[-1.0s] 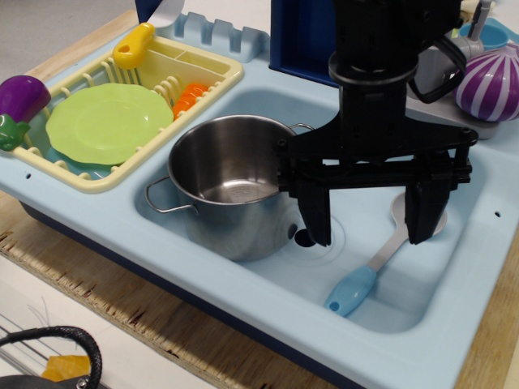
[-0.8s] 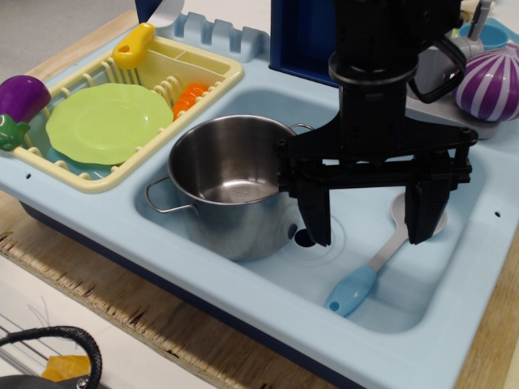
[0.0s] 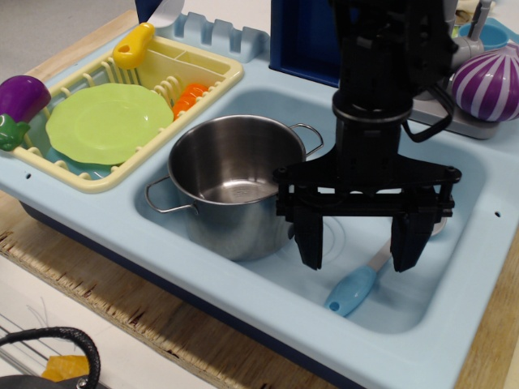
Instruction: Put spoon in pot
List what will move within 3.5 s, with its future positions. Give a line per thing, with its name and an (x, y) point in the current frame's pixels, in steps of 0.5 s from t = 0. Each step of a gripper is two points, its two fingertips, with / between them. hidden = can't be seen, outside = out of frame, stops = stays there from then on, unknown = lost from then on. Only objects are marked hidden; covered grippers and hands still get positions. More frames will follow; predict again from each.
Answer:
spoon with blue handle: (388, 250) (388, 250) (388, 250) (375, 250) (359, 250) (394, 204) (390, 150) (357, 118)
black robot gripper: (315, 268)/(401, 271) (311, 289)/(395, 291) (309, 306)/(388, 315) (331, 304)/(381, 306) (339, 304)/(378, 308) (372, 253)/(414, 259) (379, 200)/(427, 203) (351, 173)/(402, 171)

